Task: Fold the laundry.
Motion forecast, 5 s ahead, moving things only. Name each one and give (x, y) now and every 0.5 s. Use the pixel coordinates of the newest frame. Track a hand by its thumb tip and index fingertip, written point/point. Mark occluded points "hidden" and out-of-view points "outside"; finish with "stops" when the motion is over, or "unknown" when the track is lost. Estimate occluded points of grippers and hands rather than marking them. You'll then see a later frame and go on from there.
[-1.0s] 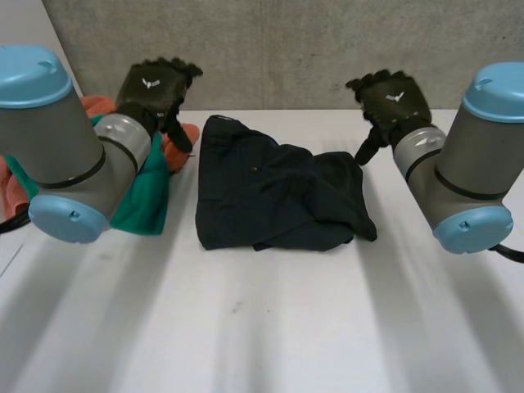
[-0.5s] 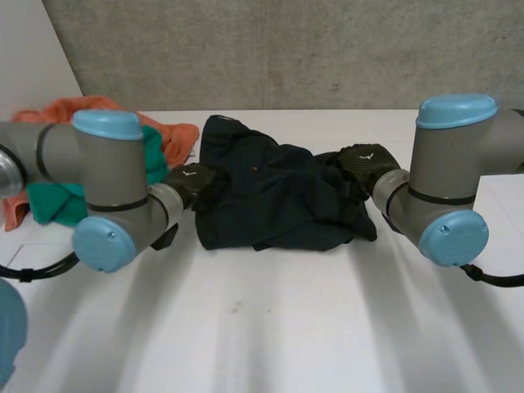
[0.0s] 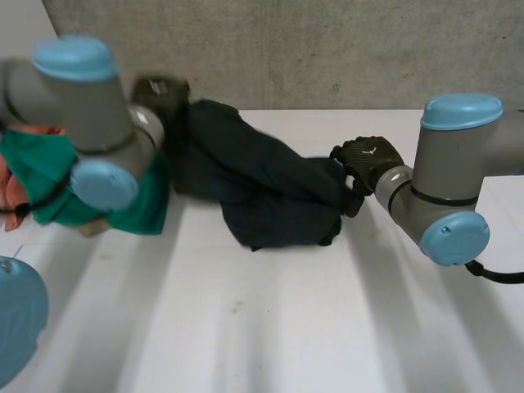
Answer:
black shorts: (259, 179) (260, 185) (266, 215) (266, 214) (263, 191) (248, 230) (243, 210) (248, 201) (243, 184) (238, 123) (260, 112)
left robot hand: (180, 135)/(188, 111) (315, 131)/(350, 97) (227, 143)/(248, 66) (199, 225)/(220, 192) (209, 129)/(222, 104) (214, 173)/(238, 118) (168, 264)/(188, 208) (194, 266)/(211, 210) (171, 165)/(181, 145) outside outside
right robot hand: (350, 213)/(332, 157) (389, 174)/(377, 115) (379, 170)/(358, 109) (359, 242)/(332, 215) (370, 207)/(350, 176) (319, 237)/(300, 203) (305, 183)/(291, 157) (310, 172)/(295, 147) (335, 149)/(319, 123) outside outside

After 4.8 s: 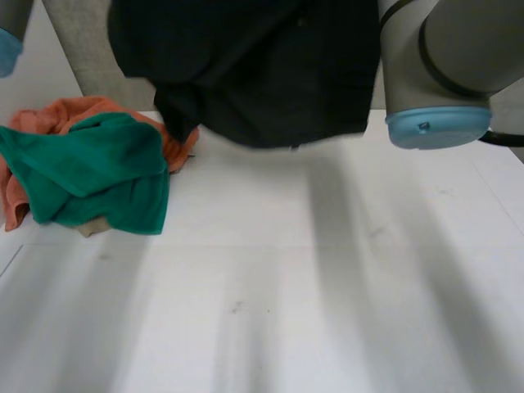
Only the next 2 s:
black shorts: (250, 53) (274, 201) (275, 201) (275, 199) (276, 194)
left robot hand: outside (199, 191)/(213, 169) (173, 252)/(200, 211) (176, 268)/(204, 224) (187, 246)/(210, 212)
right robot hand: outside (339, 242)/(320, 209) (368, 284)/(338, 229) (362, 283)/(332, 232) (350, 255)/(327, 217)

